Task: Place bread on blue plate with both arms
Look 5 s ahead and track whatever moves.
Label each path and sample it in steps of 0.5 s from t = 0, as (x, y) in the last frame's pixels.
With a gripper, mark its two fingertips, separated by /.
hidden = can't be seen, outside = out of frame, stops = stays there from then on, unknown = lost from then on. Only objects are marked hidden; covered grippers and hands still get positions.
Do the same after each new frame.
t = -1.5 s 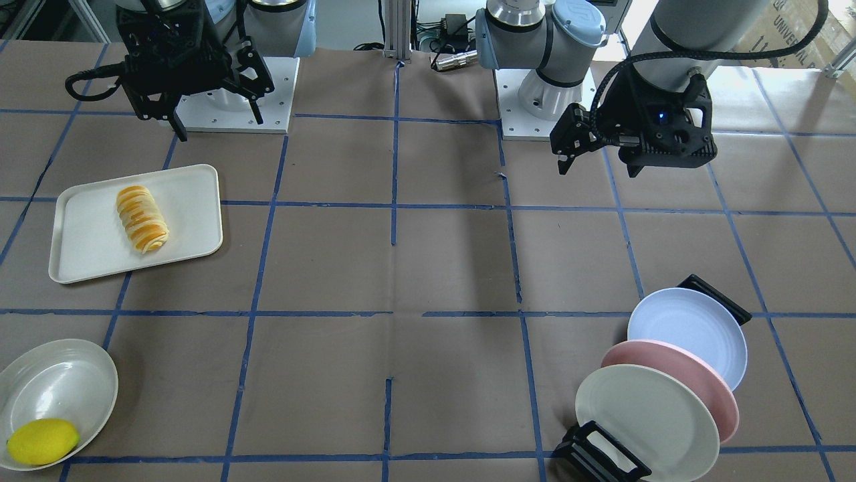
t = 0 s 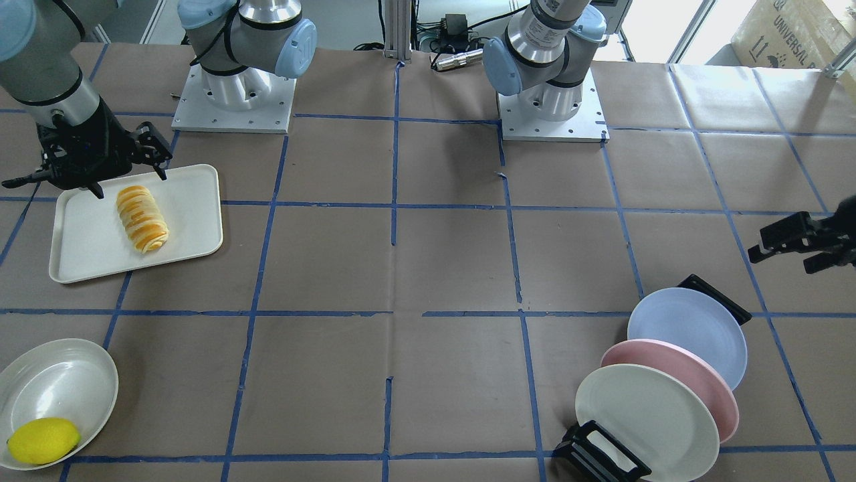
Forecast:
striped bread roll: (142, 218) (142, 218) (142, 218) (142, 218) (142, 218) (135, 208) (146, 178) (184, 136) (201, 122) (216, 129) (235, 154)
blue plate: (687, 340) (687, 340) (688, 340) (689, 339) (691, 338) (703, 332) (685, 298) (622, 235) (547, 234) (483, 252) (437, 274)
robot's left gripper: (802, 267)/(750, 258) (797, 346)/(760, 338) (745, 353)/(719, 348) (726, 348)/(716, 346) (731, 346)/(728, 346) (755, 334)/(752, 333) (766, 282)/(763, 281) (690, 235)/(686, 234) (564, 248)/(559, 246) (483, 274)/(479, 273) (442, 284)/(438, 284)
robot's right gripper: (163, 179)/(106, 195) (169, 205)/(116, 218) (162, 223)/(112, 238) (169, 225)/(123, 241) (166, 226)/(131, 237) (137, 215)/(130, 216) (134, 186)/(127, 187) (184, 145)/(176, 145) (209, 128)/(201, 129) (214, 127)/(207, 128) (221, 134)/(214, 135)

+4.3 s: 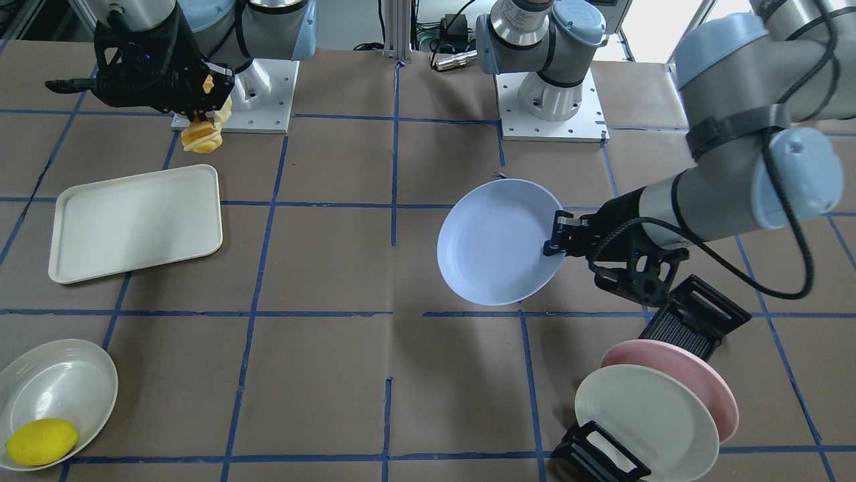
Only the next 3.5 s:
striped bread roll: (207, 118) (227, 144) (247, 169) (294, 219) (347, 271) (369, 294) (391, 317) (393, 319)
blue plate: (502, 242) (456, 265) (410, 287) (390, 299) stops
robot's left gripper: (513, 263)/(508, 261) (453, 284)/(449, 283) (442, 286)/(430, 284) (514, 282)/(471, 280) (586, 213)/(532, 213) (617, 169)/(557, 169) (629, 172)/(567, 172) (630, 172)/(568, 172)
robot's right gripper: (212, 127)/(205, 127) (217, 129)/(210, 130) (238, 161)/(231, 162) (298, 223)/(292, 224) (367, 286)/(362, 287) (395, 317)/(387, 318) (414, 314)/(373, 322) (380, 293)/(319, 306)

